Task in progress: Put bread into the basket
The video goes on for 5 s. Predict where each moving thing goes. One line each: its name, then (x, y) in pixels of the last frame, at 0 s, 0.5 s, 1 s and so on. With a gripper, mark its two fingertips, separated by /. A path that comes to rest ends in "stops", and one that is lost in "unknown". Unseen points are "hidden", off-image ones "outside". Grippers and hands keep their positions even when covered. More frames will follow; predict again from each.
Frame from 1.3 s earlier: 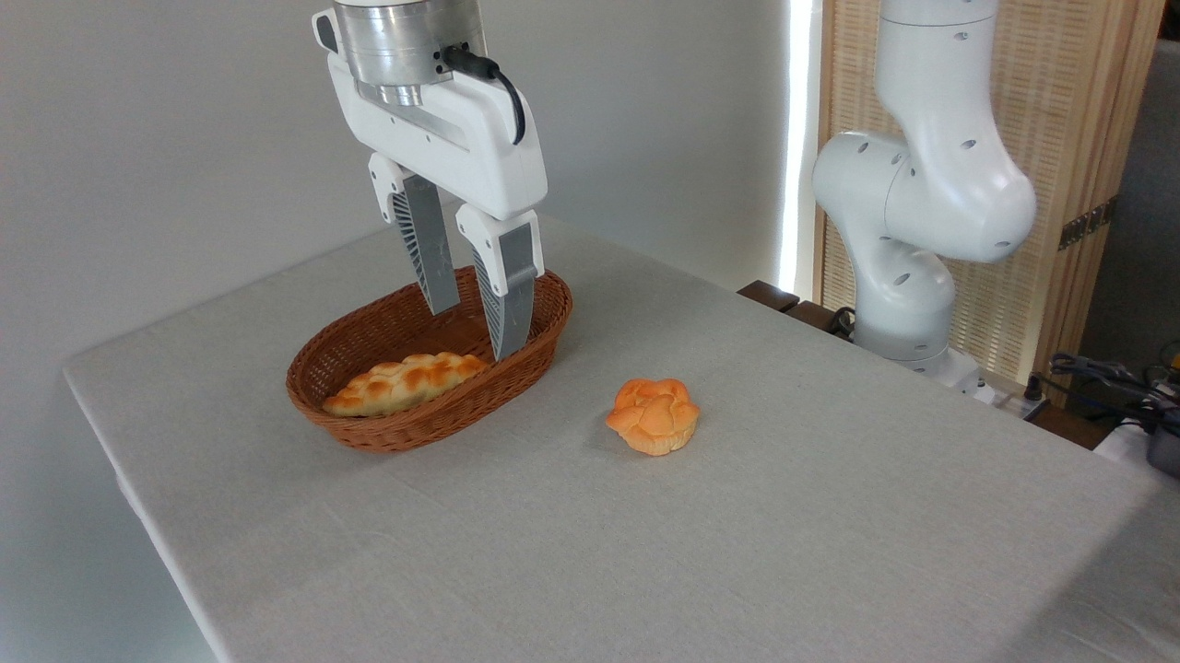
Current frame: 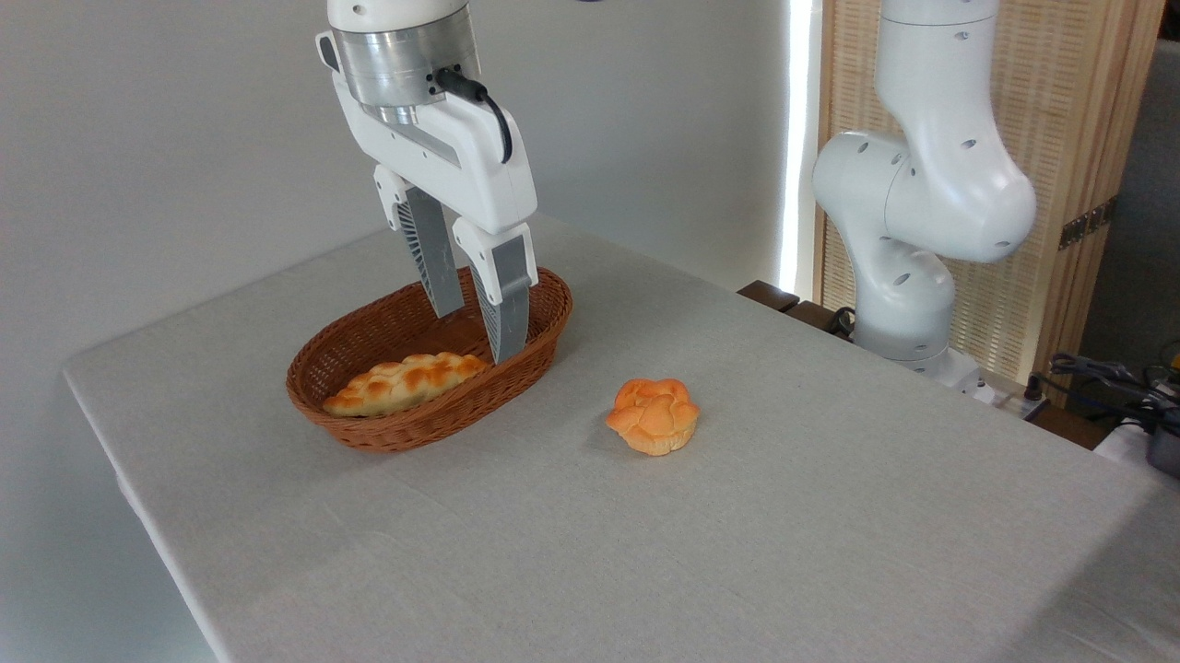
round orange bread roll: (653, 416) (653, 416) (653, 416) (653, 416) (655, 417) (659, 417) (662, 418) (599, 381) (504, 323) (481, 326) (486, 331)
robot gripper: (448, 313)/(509, 359) (520, 328)/(570, 371) (566, 351)/(611, 394) (585, 378)/(629, 422) (602, 390)/(640, 430) (620, 400)/(650, 433) (638, 409)/(660, 436) (577, 364)/(594, 392) (484, 307)/(500, 332) (459, 309)/(479, 334) (438, 317)/(468, 346)

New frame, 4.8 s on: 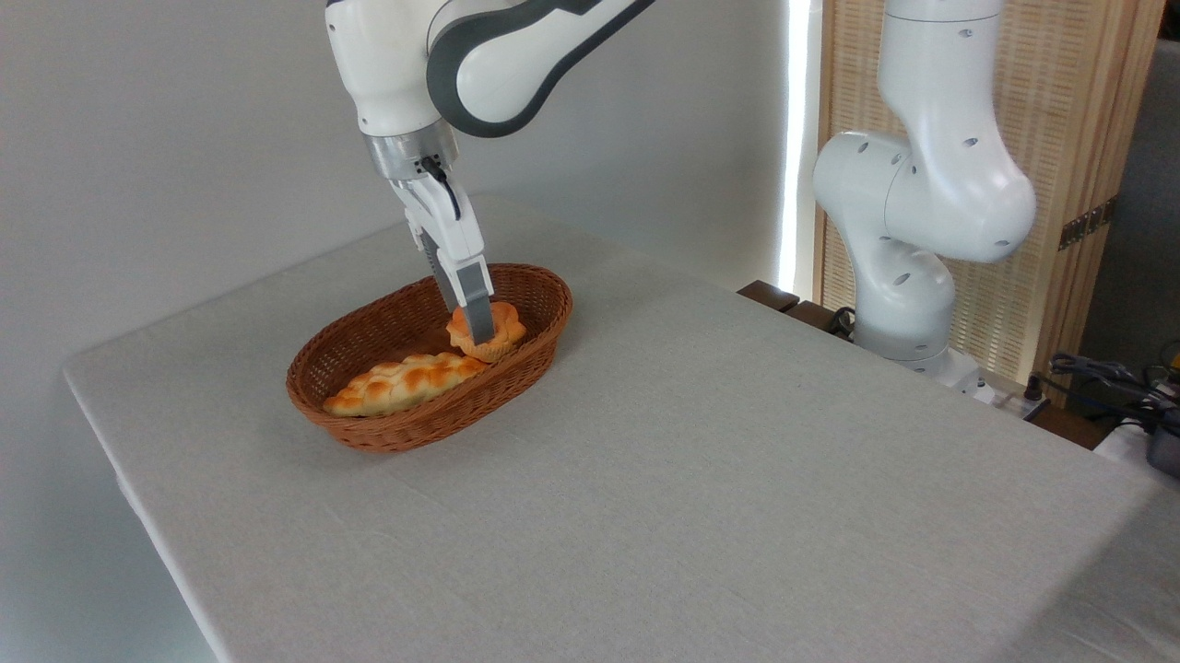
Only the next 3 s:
robot gripper: (463, 315)/(485, 341) (401, 321)/(442, 353) (433, 309)/(491, 341) (466, 310)/(530, 347) (462, 304)/(528, 343) stops

